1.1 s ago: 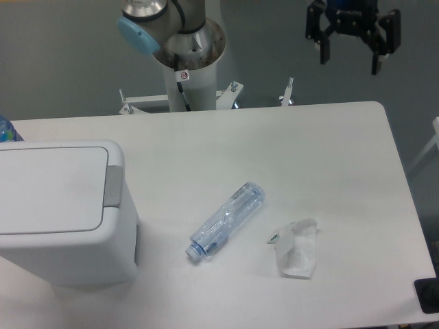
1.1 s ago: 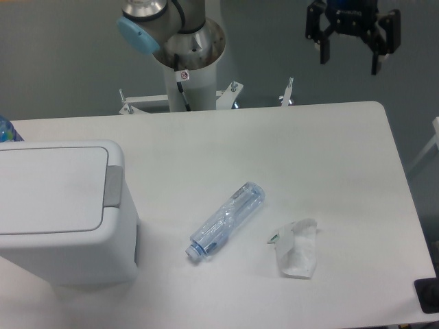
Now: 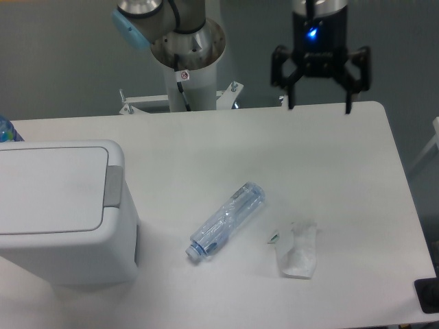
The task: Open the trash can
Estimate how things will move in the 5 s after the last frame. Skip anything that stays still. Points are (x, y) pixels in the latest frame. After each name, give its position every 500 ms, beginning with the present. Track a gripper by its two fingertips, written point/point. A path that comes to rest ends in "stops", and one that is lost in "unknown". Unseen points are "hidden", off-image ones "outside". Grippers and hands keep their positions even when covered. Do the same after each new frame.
gripper: (348, 111)/(295, 108) (294, 138)/(241, 137) (224, 169)/(171, 165) (187, 185)/(132, 180) (181, 195)/(127, 190) (171, 199)/(119, 192) (172, 200)/(119, 193) stops

